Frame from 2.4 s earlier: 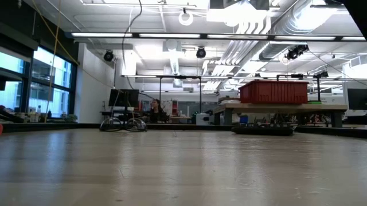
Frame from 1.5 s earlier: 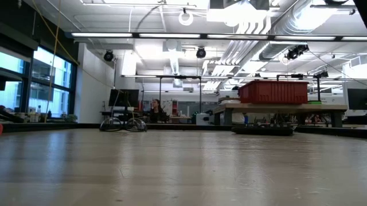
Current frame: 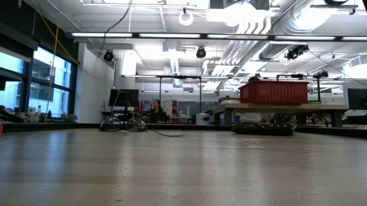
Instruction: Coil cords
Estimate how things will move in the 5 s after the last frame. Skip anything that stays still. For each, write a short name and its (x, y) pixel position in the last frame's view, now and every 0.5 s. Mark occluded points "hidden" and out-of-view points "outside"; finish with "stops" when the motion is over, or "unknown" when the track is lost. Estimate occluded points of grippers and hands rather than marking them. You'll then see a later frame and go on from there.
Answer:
black cord: (112, 77) (89, 88) (78, 92) (83, 85) (109, 76) (172, 70) (156, 72) (103, 70) (127, 62) (132, 41) (122, 52)

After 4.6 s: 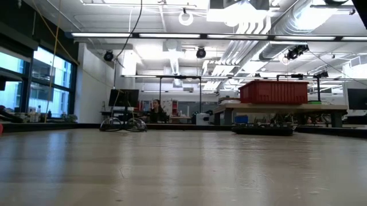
black cord: (131, 35) (119, 56) (117, 58) (116, 59) (128, 52) (134, 43) (119, 56) (116, 56) (117, 53) (121, 55) (126, 57)

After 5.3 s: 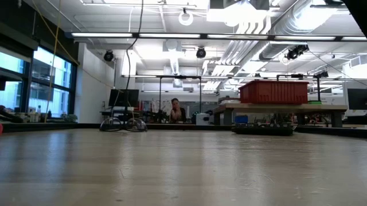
black cord: (128, 58) (122, 55) (116, 51) (121, 53) (122, 55) (119, 55) (118, 54) (127, 51) (137, 48) (138, 57) (157, 62)

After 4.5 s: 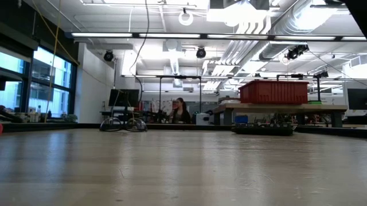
black cord: (138, 57) (157, 62) (149, 55) (140, 54) (131, 52) (127, 41) (142, 39) (128, 37) (110, 32) (101, 18) (106, 19)

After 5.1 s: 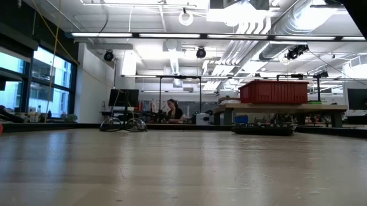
black cord: (107, 21) hidden hidden hidden hidden (132, 27) (150, 38) (142, 35) (135, 32) (132, 35) (133, 39)

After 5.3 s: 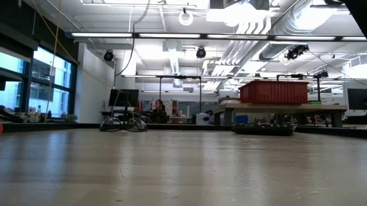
black cord: (134, 39) (97, 24) (120, 25) (111, 22) (112, 22) (119, 24) (122, 25) (119, 25) (116, 25) (111, 25) (106, 25)

